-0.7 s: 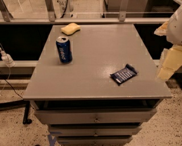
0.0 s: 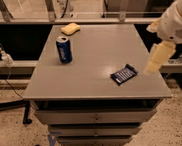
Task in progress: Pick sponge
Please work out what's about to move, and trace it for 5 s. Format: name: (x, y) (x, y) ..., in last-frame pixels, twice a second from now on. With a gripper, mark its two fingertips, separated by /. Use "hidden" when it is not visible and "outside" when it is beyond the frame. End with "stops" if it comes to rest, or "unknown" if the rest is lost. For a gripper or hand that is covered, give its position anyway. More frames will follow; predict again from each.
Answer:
robot gripper with yellow fingers: (147, 73)/(147, 29) (119, 58)/(125, 22) (90, 43)/(102, 14) (87, 42)/(100, 16) (78, 41)/(94, 20) (71, 42)/(86, 24) (69, 40)/(81, 26) (67, 39)/(77, 26) (64, 37)/(74, 25) (63, 35)/(71, 25) (63, 33)/(68, 27)

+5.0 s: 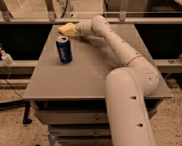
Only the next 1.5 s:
yellow sponge: (67, 29) (70, 25) (78, 24) (86, 23)
robot gripper with yellow fingers: (63, 33)/(68, 27) (67, 31)/(71, 24) (76, 30)/(79, 22) (84, 30)/(87, 21)

